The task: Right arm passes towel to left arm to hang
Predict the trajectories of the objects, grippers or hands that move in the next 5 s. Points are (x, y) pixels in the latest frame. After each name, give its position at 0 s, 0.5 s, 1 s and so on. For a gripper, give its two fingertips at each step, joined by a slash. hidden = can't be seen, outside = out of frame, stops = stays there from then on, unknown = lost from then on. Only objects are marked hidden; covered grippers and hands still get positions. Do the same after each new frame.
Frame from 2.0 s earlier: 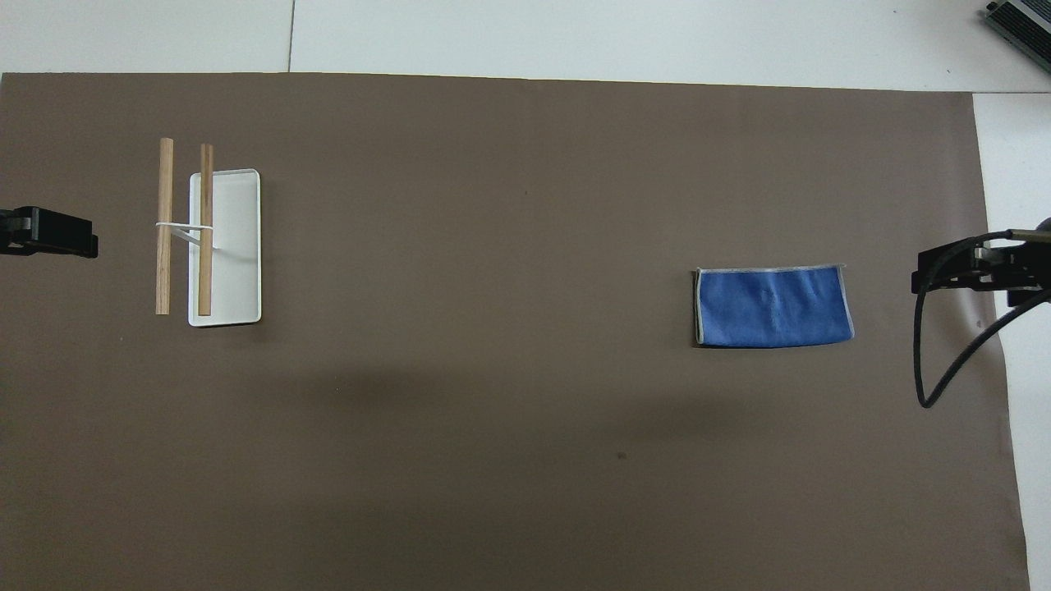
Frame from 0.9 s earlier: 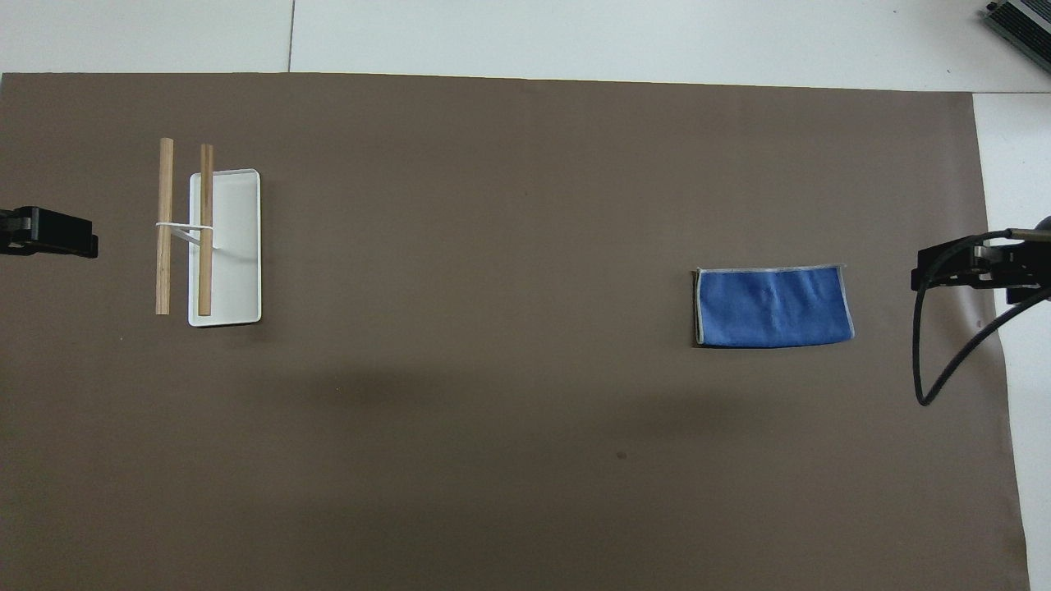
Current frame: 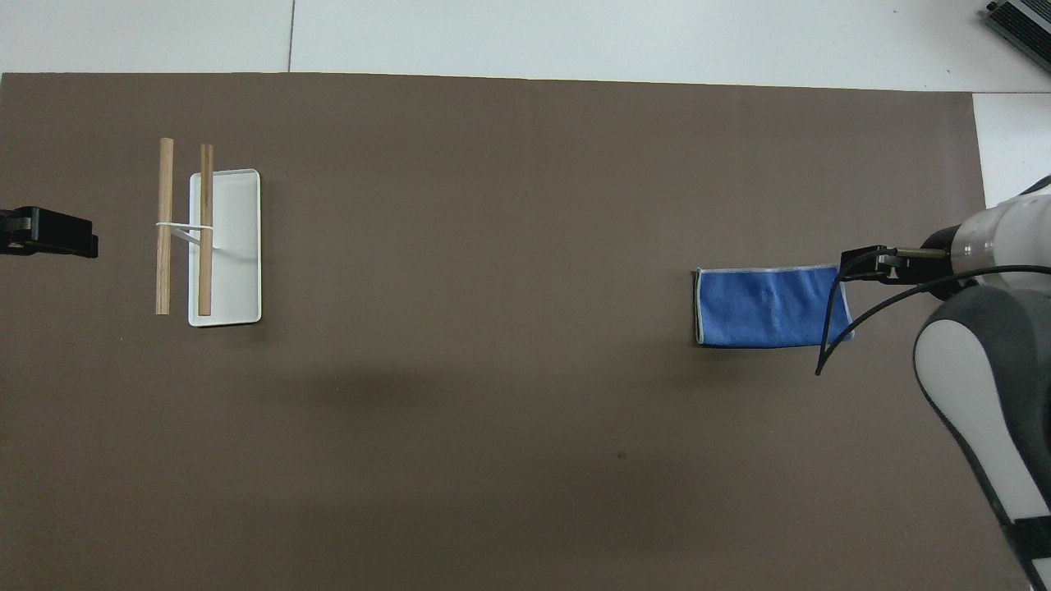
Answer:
blue towel: (773, 307) (773, 307) (773, 307) (773, 307) (773, 307) (778, 306) (771, 299) (709, 276) (635, 246) (570, 237) (522, 231)
robot's right gripper: (916, 283)/(844, 273) (862, 286)/(799, 278) (810, 293)/(753, 289) (800, 302)/(744, 300) (797, 310)/(742, 309) (782, 310)/(756, 309) (767, 302)/(764, 302) (713, 279)/(710, 279) (644, 251)/(642, 250) (574, 237)/(572, 236) (526, 236)/(523, 234)

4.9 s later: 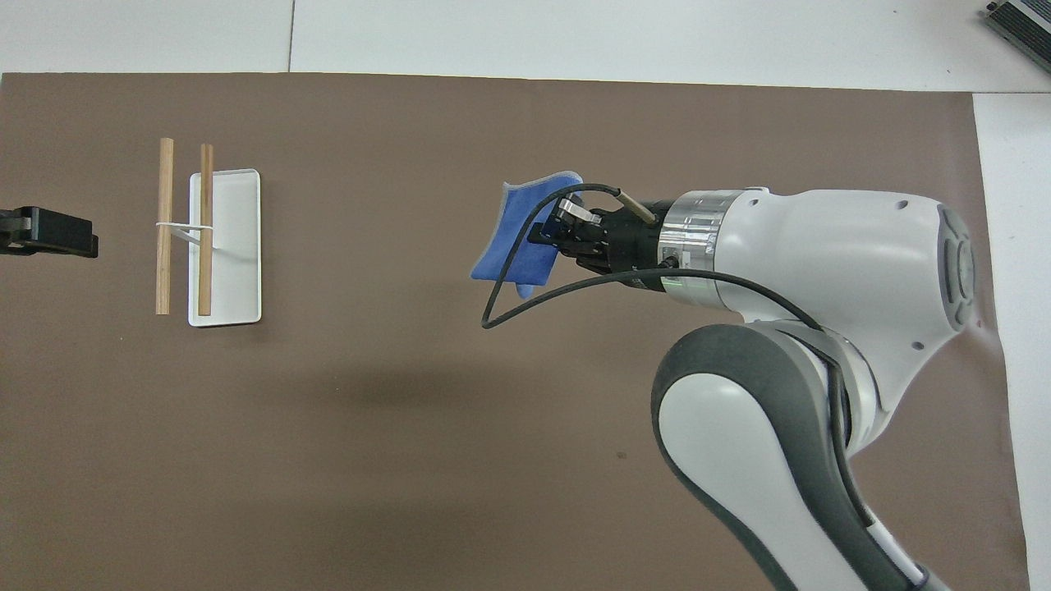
blue towel: (527, 231) (506, 228) (506, 225) (507, 223) (509, 223) (509, 223) (509, 223) (509, 223) (509, 224) (513, 229) (517, 233)
robot's left gripper: (86, 246)/outside (93, 244)/outside (180, 239)/(99, 272) (298, 206)/(250, 278) (385, 199)/(378, 283) (426, 221)/(432, 302) (431, 208)/(445, 286) (455, 199)/(470, 274) (456, 197)/(471, 269) (478, 216)/(487, 266) (481, 232)/(484, 255)

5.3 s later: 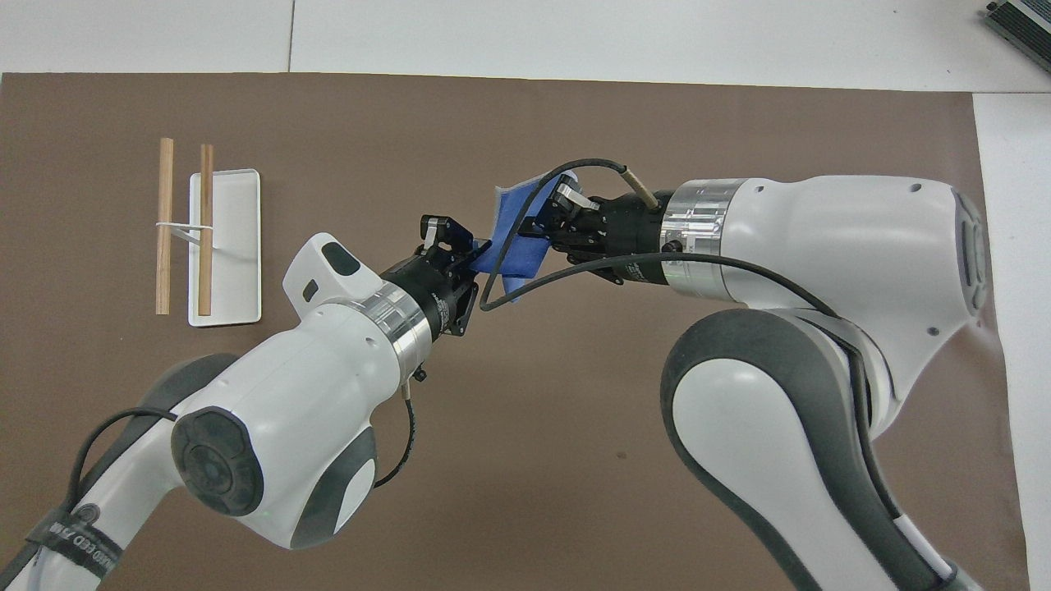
blue towel: (521, 235) (516, 244) (462, 275) (340, 246) (223, 237) (180, 231) (163, 231) (177, 230) (182, 229) (191, 230) (199, 230)
robot's left gripper: (481, 241)/(482, 246) (477, 245)/(477, 247) (435, 230)/(435, 232) (284, 199)/(284, 200) (158, 199)/(158, 201) (59, 196)/(60, 198) (62, 206)/(63, 208) (87, 210)/(88, 212) (104, 229)/(104, 231) (122, 238)/(122, 239) (111, 219)/(127, 264)
robot's right gripper: (528, 231)/(525, 228) (531, 237)/(525, 231) (633, 261)/(588, 215) (756, 275)/(691, 240) (798, 277)/(729, 247) (864, 276)/(791, 254) (929, 279)/(844, 264) (976, 277)/(885, 259) (988, 281)/(896, 263) (992, 285)/(901, 271) (979, 287)/(888, 275)

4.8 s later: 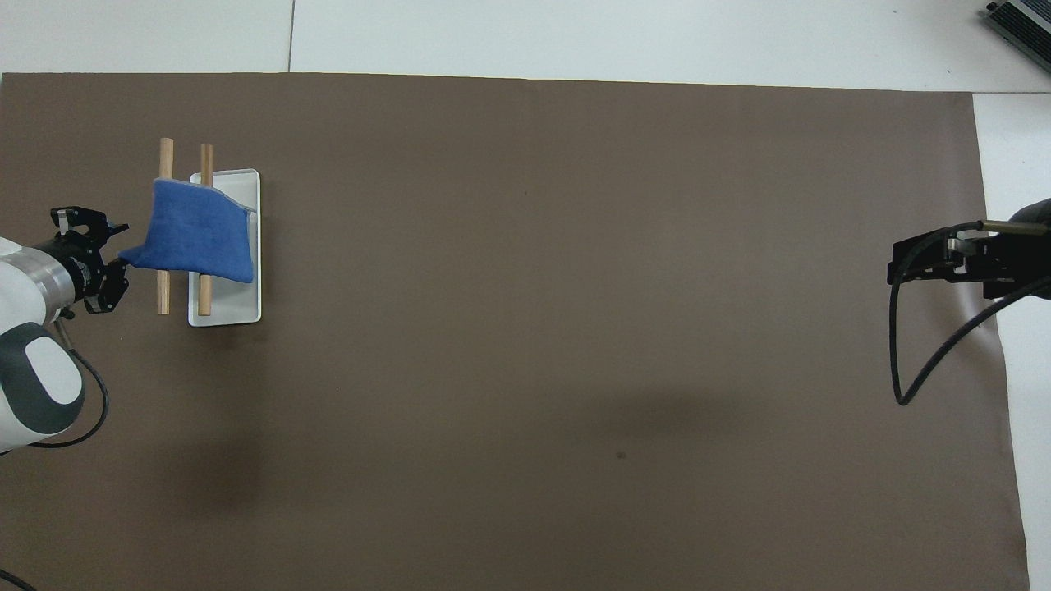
robot's left gripper: (118, 228)/(127, 253) (111, 215)/(121, 267) (90, 201)/(85, 255) (64, 193)/(41, 245) (60, 196)/(12, 243) (63, 240)/outside (37, 253)/outside (35, 240)/outside (24, 222)/outside (31, 201)/outside (33, 194)/outside

